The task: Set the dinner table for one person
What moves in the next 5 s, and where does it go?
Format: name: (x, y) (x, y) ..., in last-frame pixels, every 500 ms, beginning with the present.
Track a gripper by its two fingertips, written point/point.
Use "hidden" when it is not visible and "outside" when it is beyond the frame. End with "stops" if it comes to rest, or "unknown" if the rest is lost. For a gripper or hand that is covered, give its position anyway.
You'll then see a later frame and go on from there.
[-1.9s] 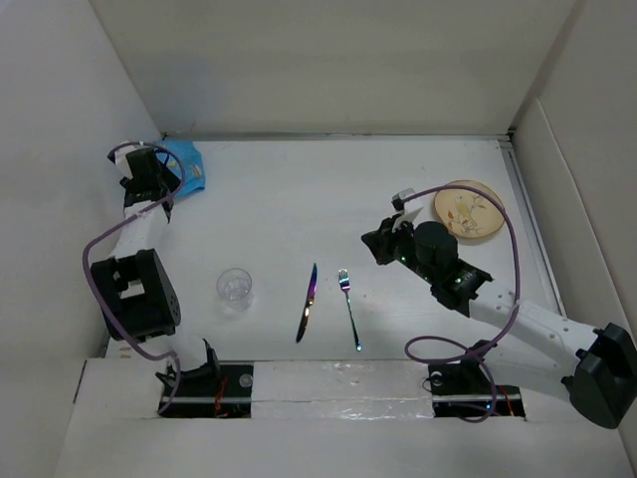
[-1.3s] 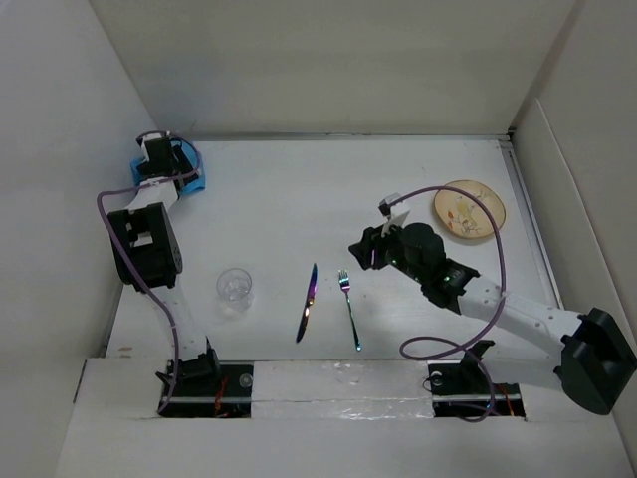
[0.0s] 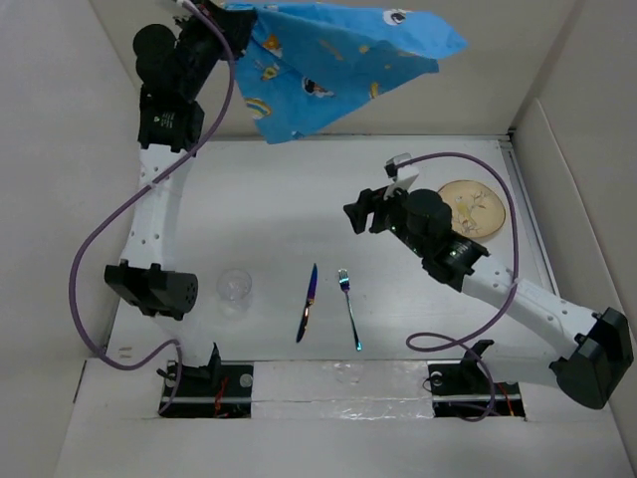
blue patterned cloth placemat: (333, 62) (293, 181) (295, 188) (297, 179) (298, 183) (306, 186) (314, 185) (288, 146) (326, 173) stops
robot's left gripper: (254, 11)/(257, 11) (295, 131)/(296, 129) (292, 128)/(294, 127) (290, 127)/(292, 125) (289, 143)/(291, 142) (278, 149)/(281, 148) (294, 176)/(297, 175) (253, 109)/(256, 109) (299, 196)/(323, 194) (252, 193)/(274, 182) (211, 213)/(227, 197)
robot's right gripper: (344, 205)/(367, 196) (365, 206)/(382, 203) (325, 251)/(340, 244) (293, 243)/(309, 233) (311, 239)/(317, 236) (358, 211)/(358, 211) (392, 155)/(392, 155) (380, 109)/(380, 109) (397, 137)/(410, 140) (400, 169)/(400, 169) (400, 201)/(411, 202)

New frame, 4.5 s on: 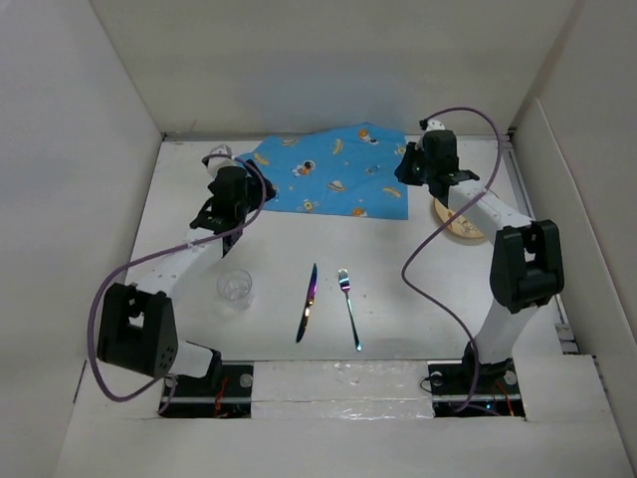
blue patterned cloth placemat: (324, 175) (324, 175) (324, 175) (324, 175) (321, 176) (312, 179) (307, 180) (301, 180) (306, 181) (310, 182) (313, 177)
robot's left gripper: (247, 194)/(268, 182) (210, 213)/(226, 197) (214, 204)/(224, 194) (221, 199)/(223, 197) (214, 202)/(215, 200) (200, 202)/(203, 200) (200, 198)/(203, 197) (193, 196)/(195, 194) (196, 194)/(198, 193) (197, 166)/(199, 164) (183, 112)/(185, 110)
robot's right gripper: (397, 172)/(399, 172) (400, 201)/(411, 203) (403, 207)/(413, 209) (407, 206)/(417, 208) (397, 210)/(408, 212) (389, 223)/(401, 224) (383, 223)/(394, 224) (384, 218)/(391, 219) (382, 221)/(383, 222) (398, 193)/(398, 193) (447, 120)/(447, 120)

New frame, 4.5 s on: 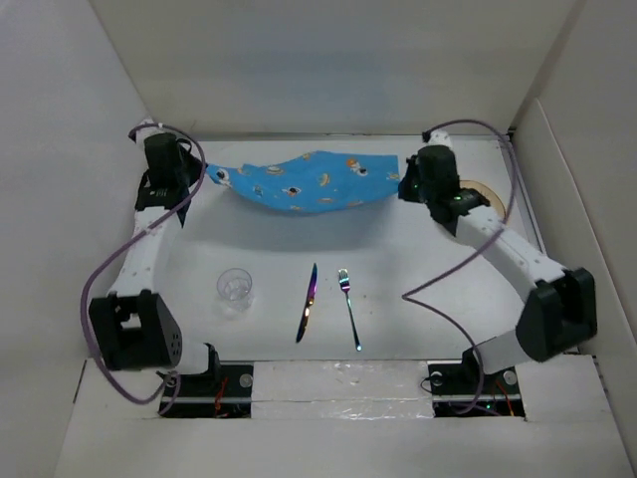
blue patterned cloth placemat: (309, 181) (313, 176) (318, 171) (323, 185) (325, 203) (326, 210) (327, 215) stops
robot's left gripper: (195, 161)/(197, 159) (185, 109)/(187, 107) (194, 101)/(196, 99) (222, 212)/(224, 210) (224, 240)/(226, 238) (218, 250)/(220, 248) (217, 264)/(229, 249) (200, 194)/(213, 184) (242, 232)/(256, 230) (249, 236)/(264, 236) (230, 225)/(246, 224)
robot's right gripper: (402, 184)/(402, 184) (443, 121)/(443, 121) (444, 95)/(444, 95) (419, 221)/(419, 221) (420, 237)/(420, 237) (426, 251)/(426, 251) (423, 252)/(427, 254) (448, 215)/(467, 224) (477, 230)/(489, 245) (476, 229)/(482, 239) (483, 221)/(483, 221)

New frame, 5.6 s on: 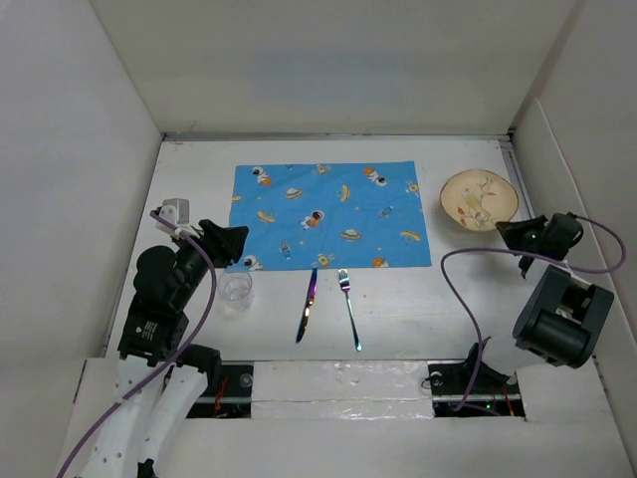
beige floral plate: (479, 200) (364, 195) (342, 204) (331, 211) (323, 215) stops
clear drinking glass: (235, 288) (235, 288) (235, 288) (235, 288) (235, 288) (237, 287) (251, 269) (323, 179) (396, 169) stops
robot's left gripper: (232, 228)/(246, 227) (227, 227)/(242, 226) (223, 226)/(238, 225) (222, 226)/(238, 225) (223, 226)/(232, 225) (166, 228)/(183, 221) (155, 236)/(174, 226) (169, 232)/(193, 223) (178, 229)/(203, 220) (180, 228)/(206, 220) (191, 225)/(196, 223)
robot's right gripper: (497, 221)/(497, 221) (394, 204)/(394, 204) (354, 205)/(354, 205) (352, 219)/(352, 219) (356, 202)/(356, 202) (241, 256)/(255, 244) (248, 272)/(248, 272) (368, 151)/(368, 151) (409, 166)/(410, 166) (410, 163)/(417, 164) (395, 171)/(395, 171)

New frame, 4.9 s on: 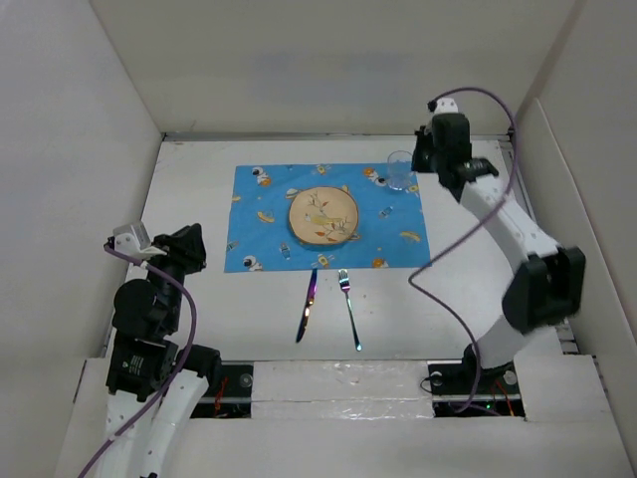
iridescent fork: (349, 309) (349, 309) (349, 309) (340, 301) (287, 245) (267, 222) (272, 223) stops
robot's left gripper: (189, 225)/(198, 223) (187, 227)/(201, 223) (186, 227)/(204, 222) (186, 227)/(205, 222) (187, 227)/(205, 223) (189, 227)/(206, 223) (192, 227)/(209, 223) (195, 226)/(212, 223) (196, 226)/(213, 223) (201, 225)/(217, 222) (202, 224)/(218, 222)
robot's right gripper: (410, 159)/(410, 159) (359, 291)/(359, 291) (346, 304)/(352, 301) (350, 310)/(350, 310) (265, 232)/(265, 232) (275, 213)/(275, 213) (273, 215)/(273, 215) (270, 218)/(279, 219) (276, 251)/(276, 251) (300, 316)/(313, 311) (304, 302)/(312, 300)

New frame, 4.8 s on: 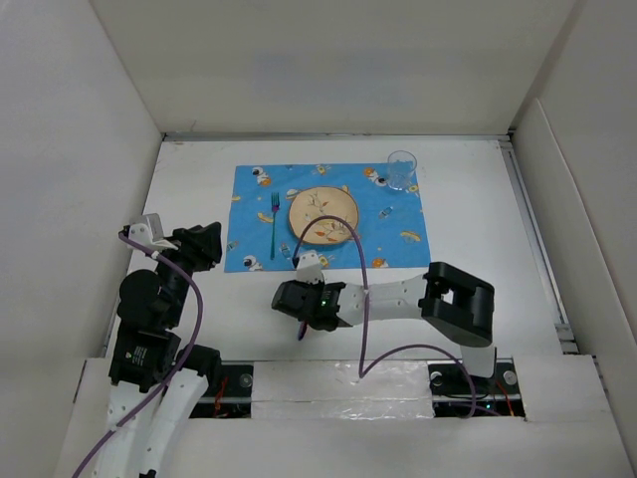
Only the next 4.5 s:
iridescent knife: (309, 303) (312, 305) (318, 305) (329, 305) (343, 292) (370, 228) (379, 212) stops
robot's right gripper: (304, 305)/(315, 302) (313, 311)/(319, 309) (313, 311)/(319, 309) (321, 312)/(324, 312) (344, 296)/(346, 296) (374, 214)/(377, 214) (383, 217)/(385, 217) (379, 216)/(381, 216) (374, 212)/(387, 212) (435, 184)/(461, 182)

